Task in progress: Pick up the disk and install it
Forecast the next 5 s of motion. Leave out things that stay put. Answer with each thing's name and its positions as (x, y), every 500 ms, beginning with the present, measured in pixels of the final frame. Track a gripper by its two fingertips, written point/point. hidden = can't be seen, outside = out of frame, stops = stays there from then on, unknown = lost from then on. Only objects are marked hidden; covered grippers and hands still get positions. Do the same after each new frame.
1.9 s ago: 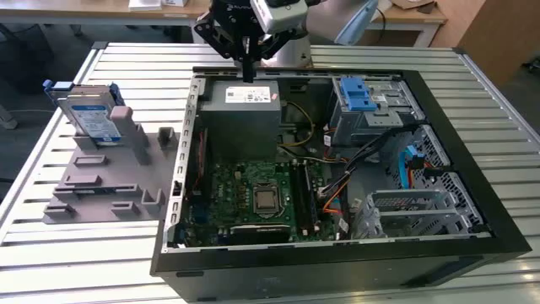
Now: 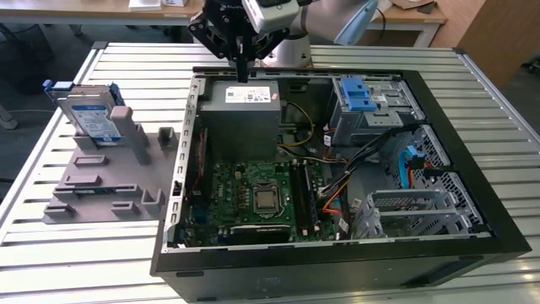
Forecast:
black robot gripper: (240, 81)/(246, 81) (238, 81)/(243, 81) (235, 82)/(240, 82) (235, 82)/(240, 82) (230, 81)/(235, 81) (225, 80)/(230, 80) (219, 79)/(224, 79) (213, 78)/(218, 78) (205, 75)/(210, 75) (199, 72)/(204, 72) (193, 70)/(198, 70)

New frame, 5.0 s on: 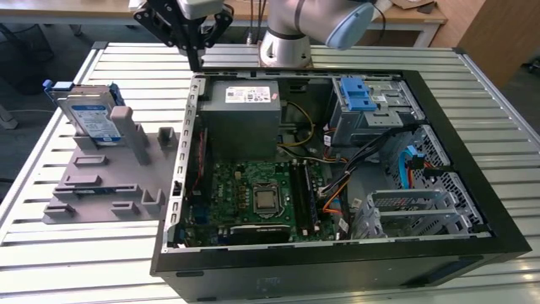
black robot gripper: (193, 70)/(198, 70) (188, 69)/(193, 69) (183, 68)/(188, 68) (178, 67)/(183, 67) (172, 65)/(177, 65) (166, 64)/(171, 64) (160, 63)/(165, 63) (154, 63)/(159, 63) (147, 62)/(152, 62) (140, 62)/(145, 62) (134, 61)/(139, 61)

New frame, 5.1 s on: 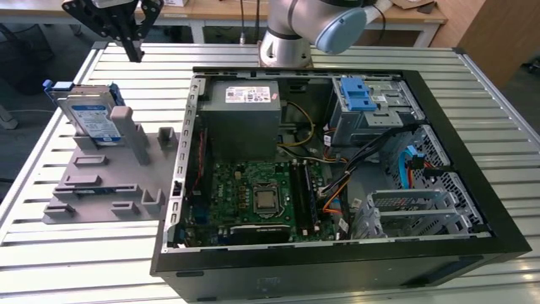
black robot gripper: (132, 61)/(138, 61) (127, 61)/(132, 61) (121, 61)/(126, 61) (117, 61)/(122, 61) (116, 61)/(121, 61) (115, 61)/(120, 61) (111, 61)/(116, 61) (108, 61)/(113, 61) (103, 61)/(108, 61) (97, 62)/(102, 62) (90, 62)/(95, 62)

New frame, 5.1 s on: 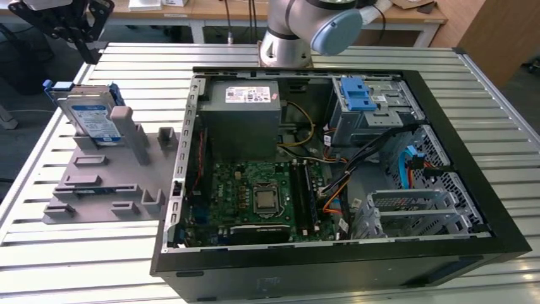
black robot gripper: (89, 63)/(94, 63) (88, 63)/(93, 63) (87, 63)/(92, 63) (82, 63)/(87, 63) (76, 64)/(81, 64) (70, 65)/(75, 65) (63, 65)/(68, 65) (58, 67)/(63, 67) (54, 68)/(59, 68) stops

